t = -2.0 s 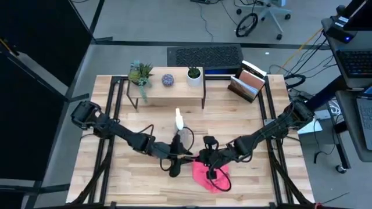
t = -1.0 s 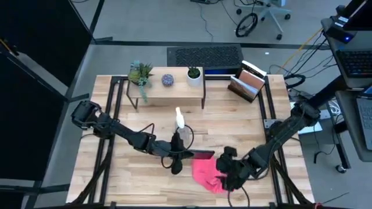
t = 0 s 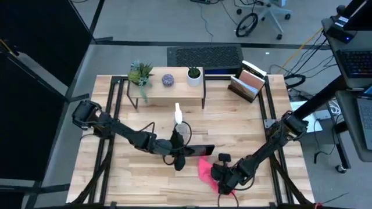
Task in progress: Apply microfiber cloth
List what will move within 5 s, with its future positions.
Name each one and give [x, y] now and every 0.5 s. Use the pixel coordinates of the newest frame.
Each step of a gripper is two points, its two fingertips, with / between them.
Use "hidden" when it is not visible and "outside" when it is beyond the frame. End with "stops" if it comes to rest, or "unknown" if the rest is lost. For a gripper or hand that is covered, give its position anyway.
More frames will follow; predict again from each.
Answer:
pink microfiber cloth: [214, 175] [198, 160] [202, 157] [212, 153] [224, 147] [224, 146] [210, 150] [202, 153] [217, 153] [220, 155] [201, 157]
right gripper: [212, 167]/[211, 170] [194, 156]/[192, 158] [200, 152]/[198, 155] [208, 151]/[206, 153] [220, 148]/[217, 150] [222, 146]/[219, 147] [209, 148]/[206, 150] [201, 150]/[199, 152] [217, 151]/[214, 153] [220, 152]/[217, 154] [200, 154]/[198, 156]

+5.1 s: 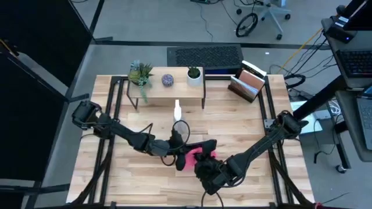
pink microfiber cloth: [197, 158] [219, 152] [226, 153] [203, 151] [210, 152] [222, 158] [204, 162] [200, 160] [201, 158] [225, 153] [227, 161]
right gripper: [196, 154]/[194, 156] [220, 148]/[217, 150] [227, 150]/[224, 151] [205, 145]/[202, 147] [216, 148]/[213, 150] [229, 157]/[226, 158] [208, 158]/[206, 160] [203, 156]/[200, 158] [203, 153]/[201, 155] [226, 150]/[223, 151] [229, 158]/[226, 160]

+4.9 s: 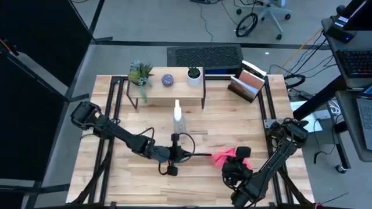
pink microfiber cloth: [229, 159] [221, 167] [210, 166] [204, 160] [205, 161] [202, 161] [206, 160] [210, 160] [200, 160] [201, 158] [212, 159]
right gripper: [230, 157]/[227, 158] [224, 165]/[221, 167] [213, 164]/[211, 166] [207, 155]/[204, 157] [209, 156]/[206, 158] [205, 156]/[202, 158] [208, 155]/[205, 157] [212, 154]/[209, 156] [199, 154]/[196, 156] [201, 152]/[199, 154] [214, 154]/[212, 156]

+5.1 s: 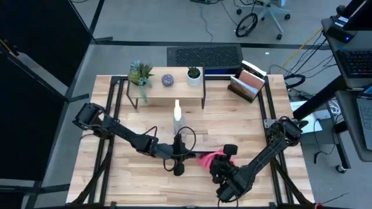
black smartphone: [200, 154] [200, 160] [196, 160] [196, 164] [197, 163] [197, 165] [197, 166] [198, 171] [200, 172] [201, 171] hidden
pink microfiber cloth: [215, 160] [230, 163] [234, 164] [233, 163] [233, 163] [226, 162] [220, 161] [217, 160] [209, 163] [200, 168] [204, 171]
left gripper: [195, 153]/[195, 156] [195, 158]/[194, 161] [191, 157]/[191, 161] [189, 160]/[188, 163] [190, 156]/[187, 170] [189, 158]/[186, 167] [187, 160]/[186, 164] [190, 165]/[188, 168] [193, 166]/[191, 169] stops
right gripper: [217, 155]/[214, 157] [233, 160]/[230, 162] [239, 163]/[236, 164] [237, 161]/[234, 163] [237, 161]/[234, 163] [228, 162]/[226, 164] [220, 163]/[217, 165] [215, 161]/[213, 163] [208, 163]/[206, 165] [200, 167]/[198, 170] [208, 172]/[207, 175]

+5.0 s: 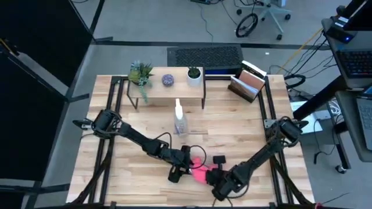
pink microfiber cloth: [203, 171] [206, 171] [202, 166] [210, 160] [206, 162] [202, 167] [213, 170] [197, 170] [209, 171] [211, 171] [201, 169]
right gripper: [208, 172]/[206, 175] [213, 171]/[211, 174] [205, 166]/[203, 169] [213, 157]/[211, 160] [208, 160]/[206, 163] [202, 167]/[201, 170] [213, 171]/[211, 174] [197, 168]/[196, 171] [206, 169]/[205, 172] [211, 169]/[209, 172] [202, 167]/[200, 170]

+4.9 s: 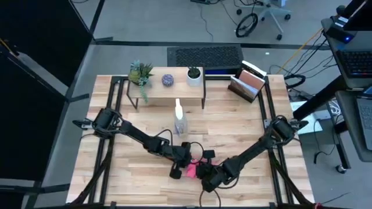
black smartphone: hidden [202, 169] [201, 168] [201, 167] [202, 167] [203, 167] [204, 165] [205, 161] [202, 161] [194, 165] [192, 164]
pink microfiber cloth: [196, 169] [228, 172] [246, 166] stops
left gripper: [194, 163]/[192, 165] [194, 163]/[192, 165] [194, 159]/[192, 162] [186, 160]/[184, 163] [188, 161]/[186, 164] [190, 162]/[189, 165] [191, 163]/[189, 165] [191, 163]/[189, 165] [186, 162]/[184, 165] [183, 158]/[180, 165] [186, 157]/[183, 165]
right gripper: [198, 166]/[196, 169] [223, 172]/[221, 175] [246, 157]/[240, 166] [221, 169]/[214, 176] [216, 167]/[211, 174] [211, 166]/[208, 173] [209, 163]/[206, 170] [208, 159]/[206, 165] [206, 159]/[205, 164] [198, 161]/[199, 167] [195, 161]/[196, 168]

